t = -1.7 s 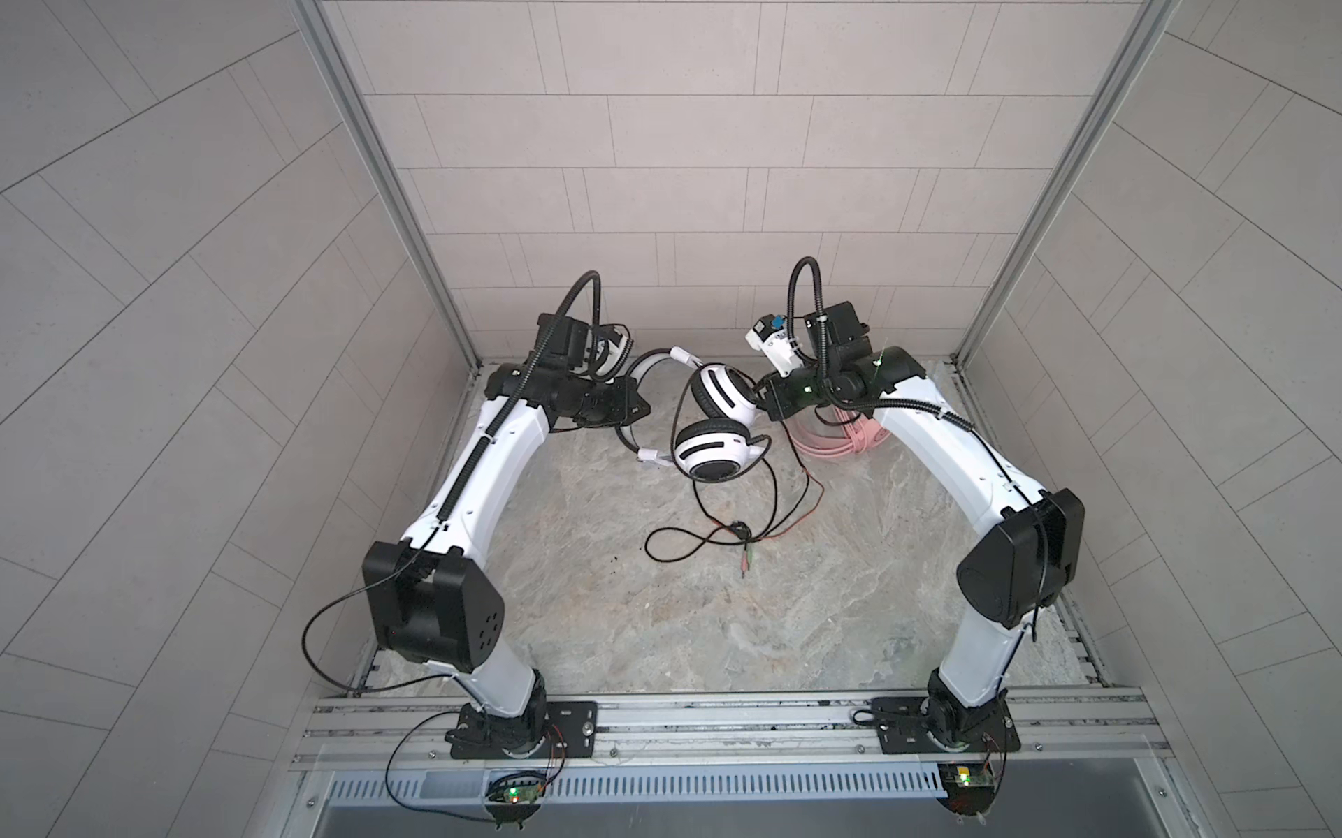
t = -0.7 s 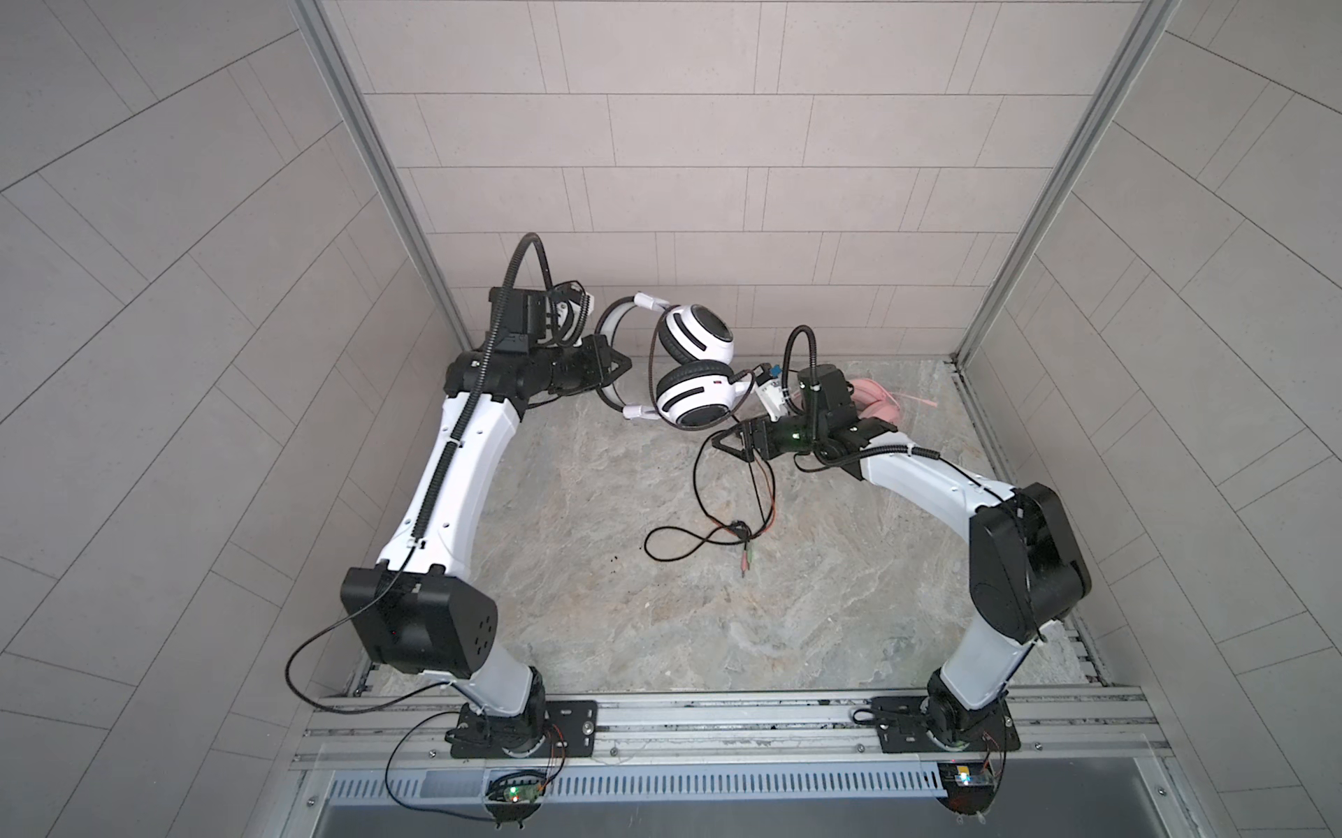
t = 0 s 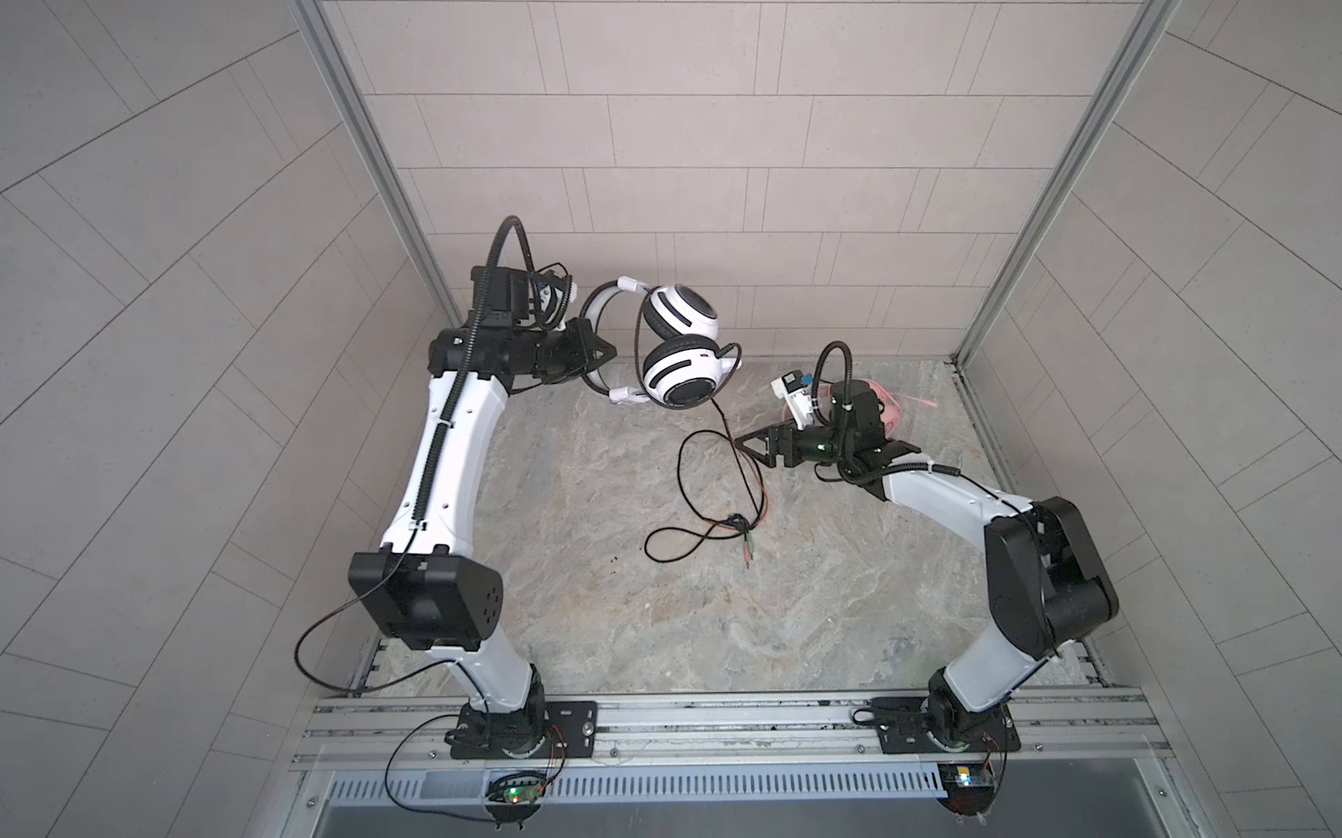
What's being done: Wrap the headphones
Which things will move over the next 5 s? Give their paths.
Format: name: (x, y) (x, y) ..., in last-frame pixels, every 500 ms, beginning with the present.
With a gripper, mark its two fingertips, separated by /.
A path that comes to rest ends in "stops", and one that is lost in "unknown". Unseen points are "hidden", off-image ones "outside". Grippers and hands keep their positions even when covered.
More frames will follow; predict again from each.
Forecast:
white and black headphones with cable: (667, 350) (660, 328) (651, 307) (634, 293) (616, 279) (619, 282) (648, 326) (684, 395) (702, 429) (710, 434) (716, 427)
left gripper: (617, 350)/(617, 356) (612, 330)/(612, 336) (604, 313)/(604, 319) (586, 308)/(586, 314) (566, 300)/(565, 306) (562, 304)/(560, 312) (588, 333)/(586, 341) (623, 380)/(621, 389) (642, 401)/(640, 409) (653, 401)/(652, 409) (662, 396)/(662, 402)
right gripper: (736, 438)/(738, 444) (724, 438)/(726, 444) (719, 438)/(722, 444) (742, 439)/(744, 446) (746, 471)/(748, 478) (720, 502)/(723, 509) (711, 466)/(715, 473) (733, 401)/(736, 408) (758, 370)/(760, 376) (755, 375)/(757, 381) (743, 396)/(745, 403)

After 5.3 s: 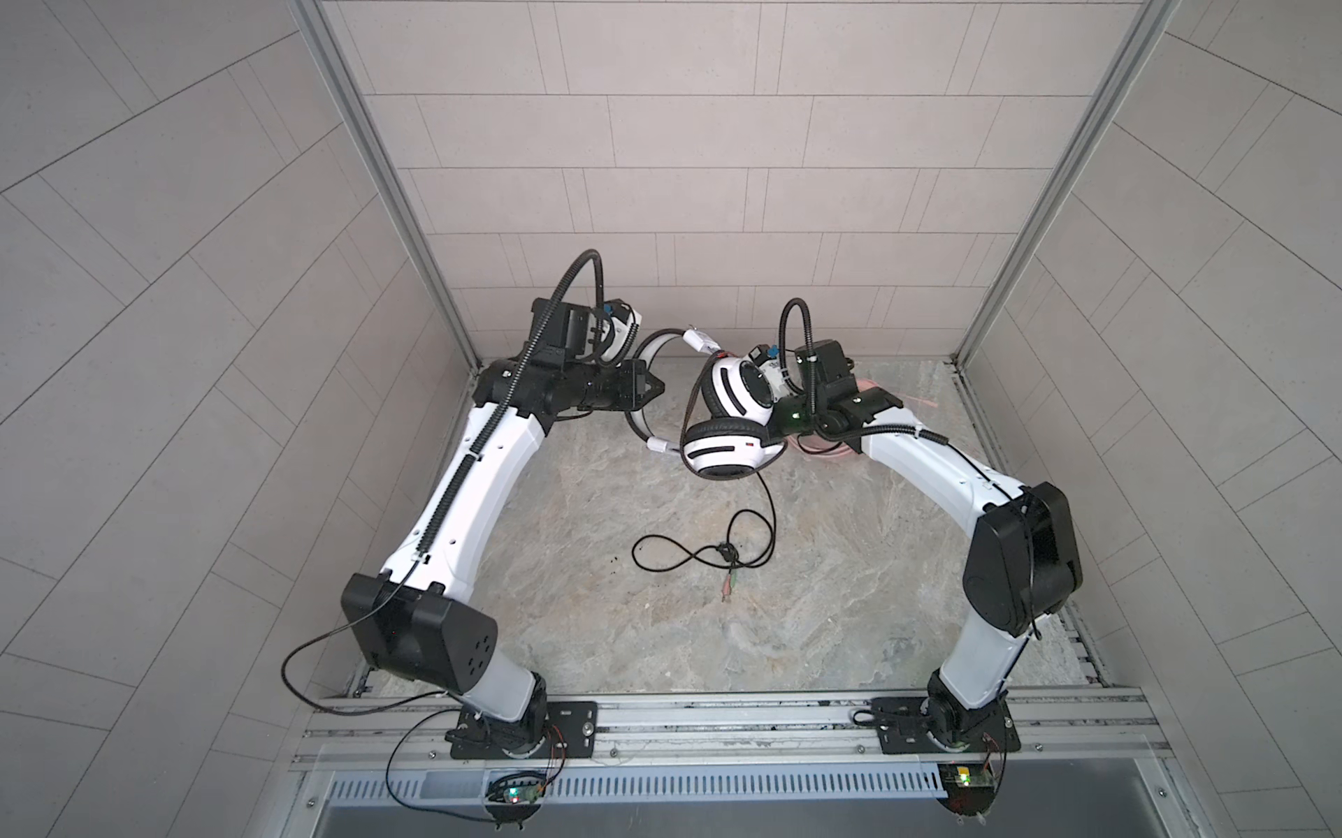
white and black headphones with cable: (717, 417) (705, 375) (670, 322) (635, 281) (637, 292) (656, 324) (695, 389) (719, 435) (734, 465) (744, 455) (749, 415)
left gripper: (665, 385)/(665, 392) (658, 357)/(658, 363) (624, 325)/(623, 332) (579, 301)/(577, 309) (578, 307)/(576, 316) (599, 327)/(597, 335) (641, 374)/(639, 383) (668, 401)/(666, 410) (686, 413)/(684, 421) (700, 400)/(700, 409) (700, 375)/(700, 381)
right gripper: (744, 413)/(747, 419) (722, 442)/(724, 449) (701, 478)/(703, 484) (706, 486)/(708, 492) (717, 462)/(720, 469) (731, 433)/(735, 441) (765, 370)/(768, 379) (774, 360)/(776, 367) (765, 383)/(767, 390) (757, 411)/(759, 417) (749, 444)/(751, 450)

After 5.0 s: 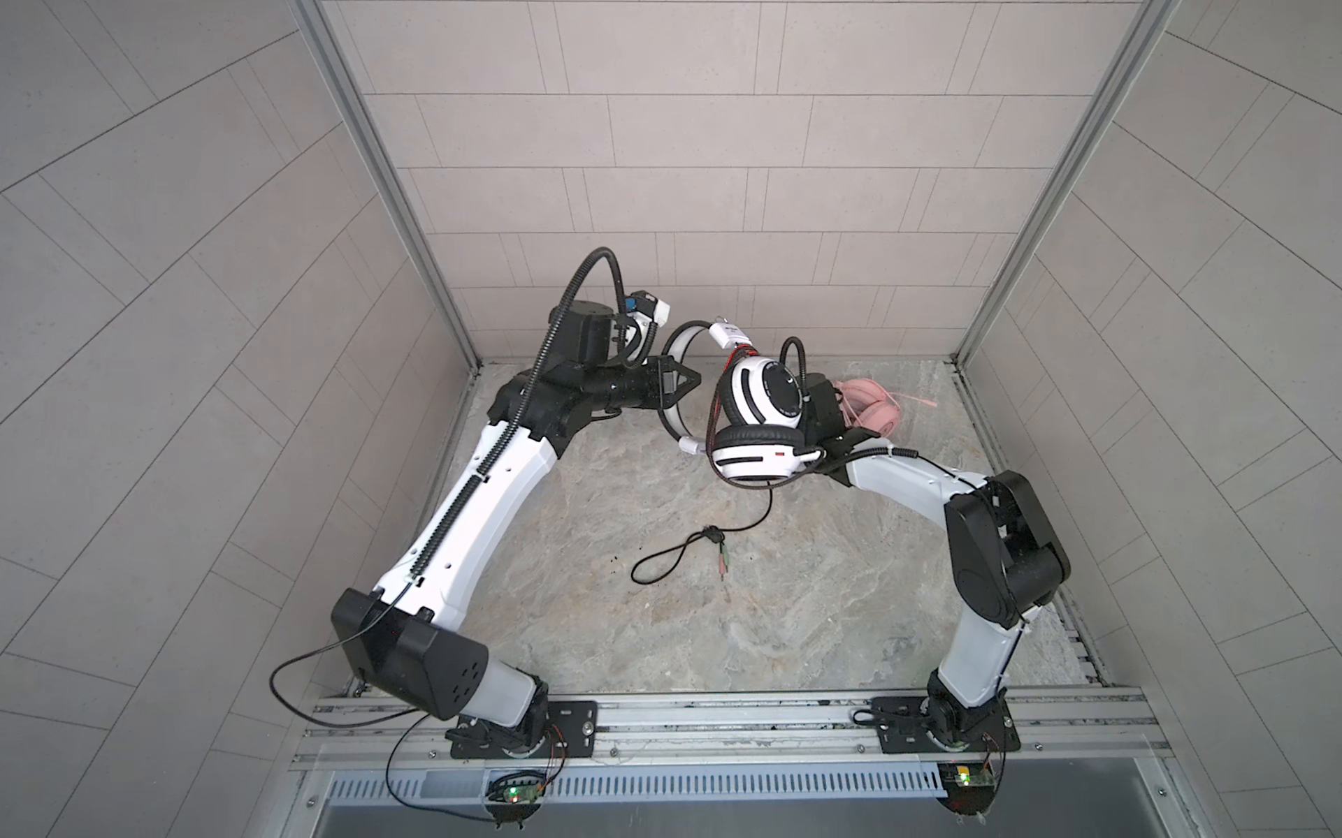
white and black headphones with cable: (749, 415) (712, 379) (675, 344) (644, 327) (621, 327) (625, 341) (669, 403) (707, 463) (709, 467) (715, 467) (713, 437)
left gripper: (700, 375)/(700, 381) (661, 367)/(659, 374) (621, 358)/(619, 367) (585, 356)/(583, 365) (570, 358)/(568, 367) (570, 365)/(568, 373) (615, 398)/(613, 407) (652, 432)/(648, 442) (654, 432)/(650, 442) (669, 419)/(667, 427) (670, 396)/(668, 404)
right gripper: (749, 444)/(751, 450) (724, 467)/(727, 473) (700, 490)/(702, 497) (713, 505)/(715, 511) (702, 530)/(707, 536) (721, 499)/(725, 505) (755, 438)/(757, 445) (786, 379)/(788, 388) (761, 394)/(763, 400) (736, 400)/(738, 406) (729, 422)/(731, 428)

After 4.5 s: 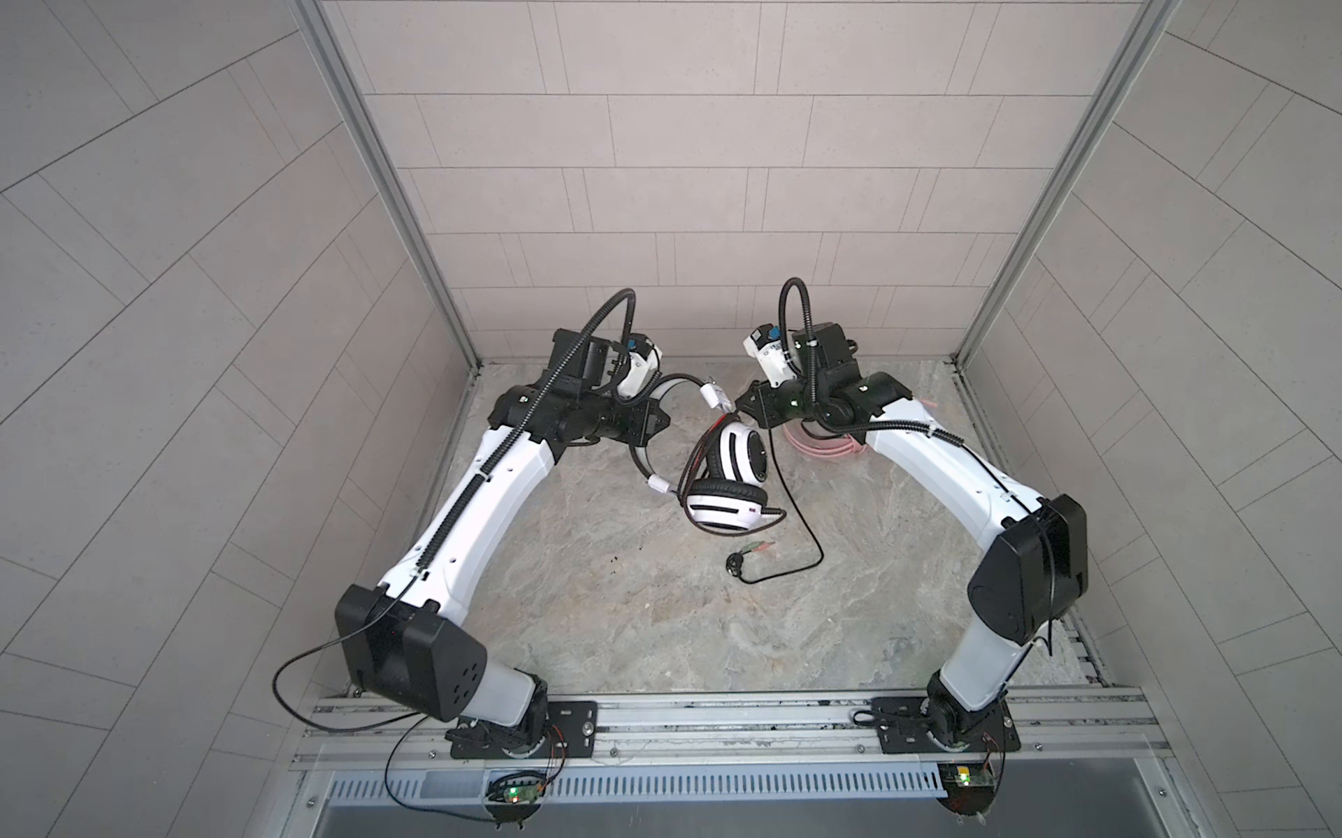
white and black headphones with cable: (715, 467) (713, 437) (710, 408) (704, 382) (692, 364) (688, 350) (670, 319) (645, 293) (639, 298) (659, 337) (697, 397)
left gripper: (669, 419)/(667, 427) (670, 396)/(668, 404) (671, 374)/(670, 381) (665, 355)/(665, 362) (651, 342)/(651, 349) (645, 334)/(645, 340) (621, 329)/(620, 336) (593, 323)/(591, 332) (592, 323)/(590, 331) (615, 347)/(612, 356) (652, 393)/(650, 401)
right gripper: (736, 400)/(738, 406) (729, 422)/(731, 428) (721, 444)/(724, 450) (716, 456)/(718, 463) (714, 455)/(716, 461) (712, 478)/(714, 484) (721, 503)/(723, 509) (733, 515)/(735, 522) (745, 505)/(747, 511) (766, 476)/(768, 482) (798, 420)/(800, 426)

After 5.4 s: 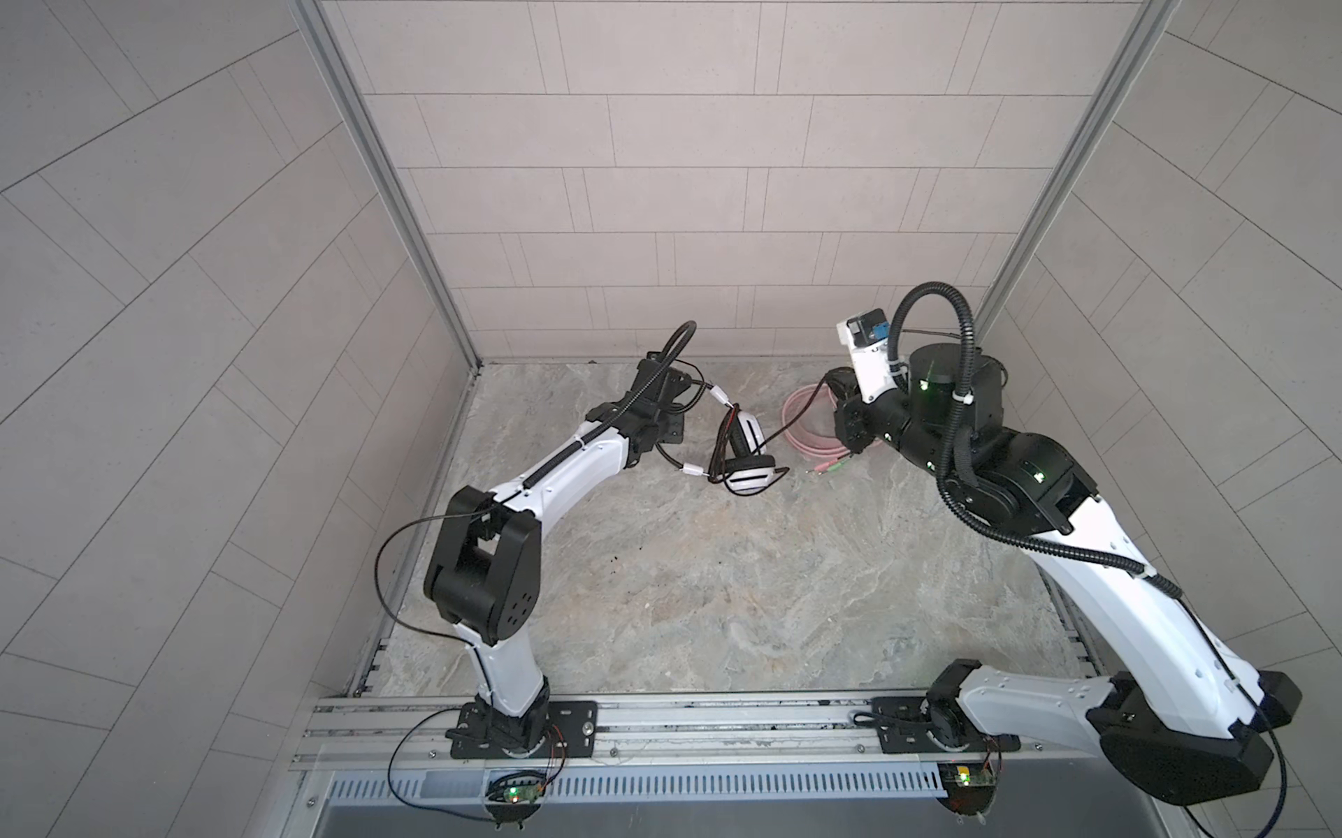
white and black headphones with cable: (728, 446) (739, 479) (751, 511) (751, 478) (751, 445) (746, 422) (734, 413) (721, 404) (688, 391) (654, 377) (674, 425)
left gripper: (681, 429)/(679, 438) (696, 445)/(694, 454) (711, 461)/(709, 469) (710, 437)/(709, 444) (709, 413)/(709, 419) (704, 396)/(704, 402) (693, 391)/(693, 397) (681, 385)/(681, 392) (642, 395)/(641, 402) (602, 404)/(600, 413) (619, 431)/(616, 439)
right gripper: (824, 375)/(826, 381) (820, 380)/(822, 387) (816, 385)/(818, 392) (802, 415)/(804, 422) (788, 445)/(790, 451) (770, 464)/(772, 471) (743, 468)/(745, 474) (717, 471)/(719, 478) (706, 499)/(709, 505) (694, 526)/(698, 532) (710, 494)/(714, 500)

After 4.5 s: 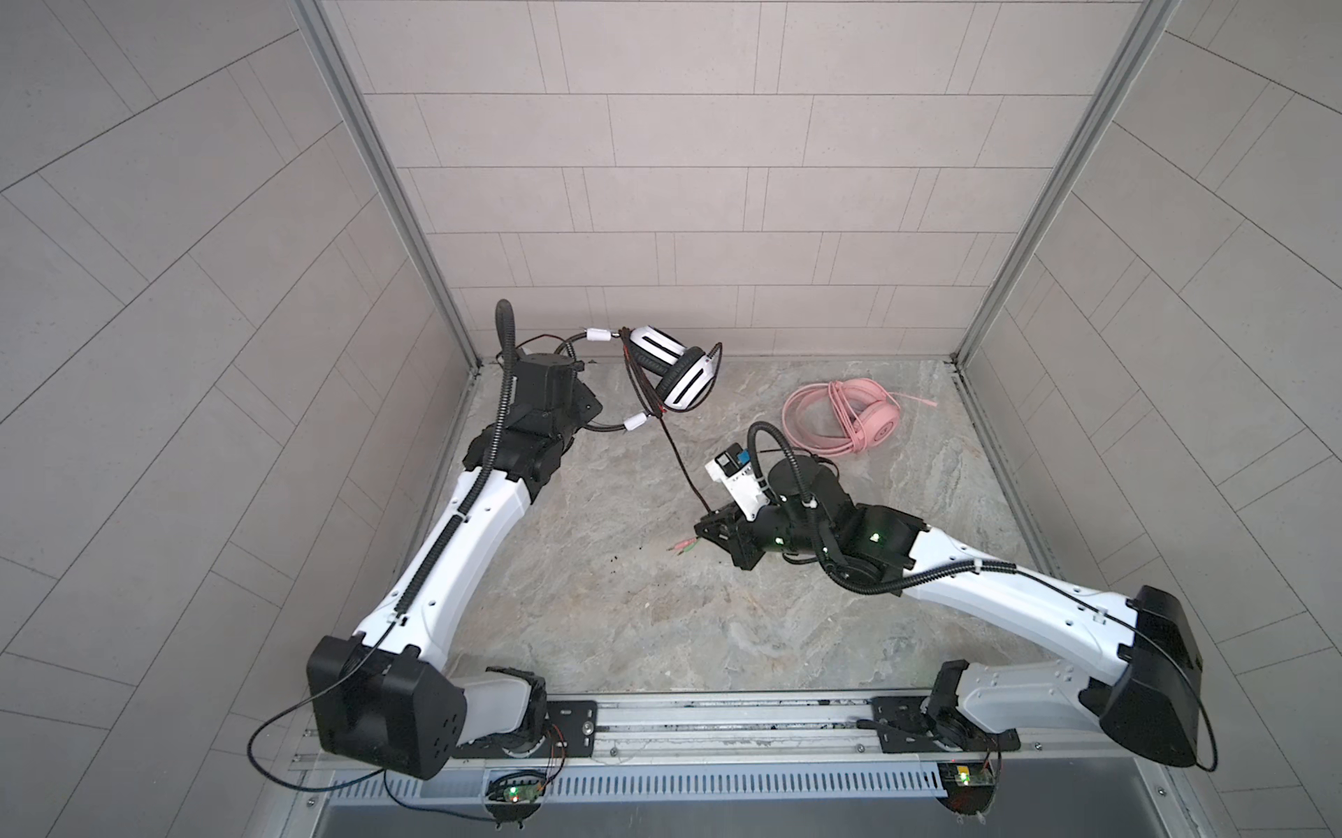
white and black headphones with cable: (654, 377) (674, 425) (695, 474) (711, 500) (708, 503) (689, 482) (646, 444) (602, 398) (593, 392) stops
left gripper: (602, 404)/(600, 413) (619, 431)/(616, 439) (636, 458)/(632, 466) (651, 467)/(646, 476) (659, 450)/(656, 460) (638, 450)/(636, 459) (591, 450)/(589, 459) (564, 406)/(560, 415) (560, 400)/(556, 409) (551, 407)/(526, 436) (538, 436)/(499, 471)
right gripper: (694, 526)/(698, 532) (710, 494)/(714, 500) (726, 461)/(729, 468) (736, 442)/(738, 448) (746, 449)/(757, 464) (768, 467)/(788, 490) (791, 494)/(812, 520) (803, 513)/(828, 545) (801, 515)/(828, 547) (801, 505)/(826, 536) (828, 476)/(844, 511)

